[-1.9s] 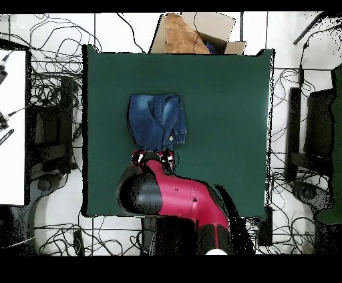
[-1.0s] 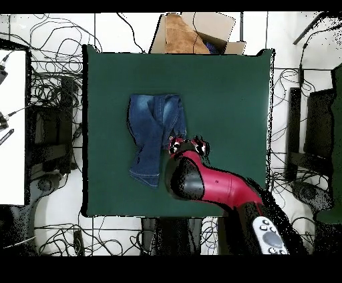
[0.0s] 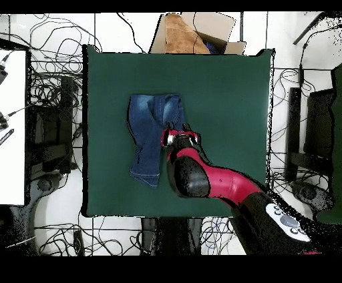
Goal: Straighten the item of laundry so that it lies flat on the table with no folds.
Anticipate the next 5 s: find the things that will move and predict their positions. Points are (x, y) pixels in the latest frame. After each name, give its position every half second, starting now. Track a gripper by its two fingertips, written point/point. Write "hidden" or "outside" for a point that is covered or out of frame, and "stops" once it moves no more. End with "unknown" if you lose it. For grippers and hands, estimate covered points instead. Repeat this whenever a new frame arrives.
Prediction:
gripper: (171, 122)/(181, 123) (166, 124)/(176, 124) (157, 128)/(167, 128) (164, 132)/(173, 133) (169, 133)/(179, 133) (170, 134)/(179, 134) (168, 137)/(177, 136) (168, 138)/(177, 137) (168, 137)/(176, 137) (167, 137)/(175, 136) (170, 135)/(170, 135)

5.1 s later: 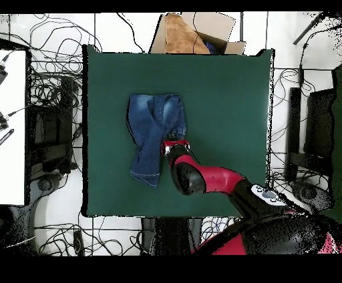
gripper: (169, 135)/(169, 135) (169, 135)/(170, 135) (165, 135)/(173, 134) (165, 135)/(173, 134) (165, 135)/(173, 134) (164, 135)/(173, 134) (167, 136)/(172, 135) (170, 136)/(170, 136) (172, 138)/(172, 138) (187, 161)/(187, 161) (190, 163)/(190, 163)

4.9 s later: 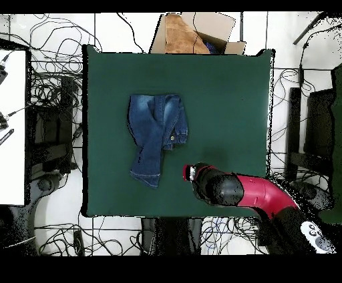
gripper: (193, 167)/(193, 167) (179, 151)/(179, 151) (166, 145)/(166, 145) (162, 147)/(162, 147) (160, 144)/(160, 144) (163, 142)/(163, 142) (166, 142)/(166, 142) (173, 141)/(173, 141) (174, 139)/(177, 139) (174, 142)/(184, 141) (174, 143)/(183, 143)

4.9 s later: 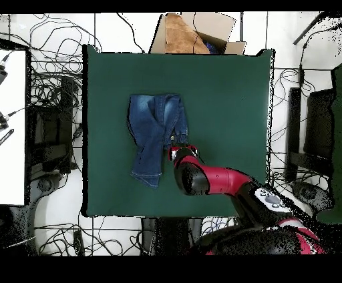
blue denim jeans: (155, 131) (155, 131) (155, 131) (155, 131) (155, 131) (155, 131) (155, 131) (155, 131) (155, 131) (150, 130) (147, 129)
gripper: (174, 144)/(183, 143) (174, 143)/(183, 142) (176, 144)/(185, 142) (184, 144)/(193, 143) (185, 144)/(194, 142) (185, 143)/(194, 142) (184, 142)/(192, 141) (183, 141)/(191, 140) (178, 138)/(187, 136) (170, 132)/(176, 131) (167, 128)/(167, 128)

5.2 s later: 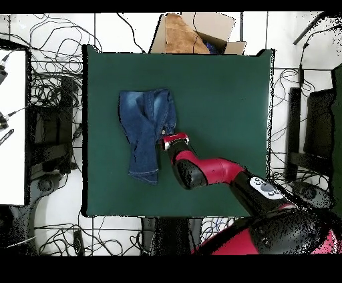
blue denim jeans: (146, 128) (150, 131) (164, 141) (183, 153) (206, 164) (212, 170) (206, 172) (211, 175) (213, 170) (211, 163) (204, 152)
gripper: (168, 127)/(168, 127) (175, 132)/(175, 132) (189, 149)/(189, 149) (206, 160)/(206, 160) (229, 174)/(229, 174) (240, 184)/(240, 184) (246, 189)/(246, 189) (255, 191)/(255, 191) (255, 180)/(255, 180) (247, 159)/(247, 159) (234, 153)/(234, 153)

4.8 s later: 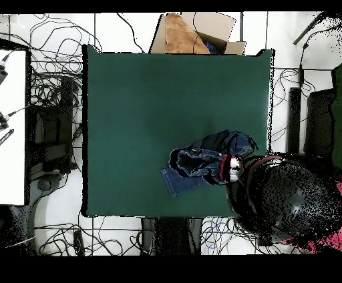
blue denim jeans: (209, 160) (199, 145) (183, 125) (169, 107) (161, 90) (157, 69) (160, 57) (148, 71) (158, 81) hidden hidden
gripper: (240, 158)/(240, 158) (233, 140)/(233, 140) (215, 101)/(215, 101) (193, 73)/(193, 73) (187, 57)/(187, 57) (186, 35)/(186, 35) (189, 26)/(189, 26) (178, 47)/(178, 47) (141, 48)/(141, 48) (109, 75)/(109, 75) (67, 87)/(67, 87)

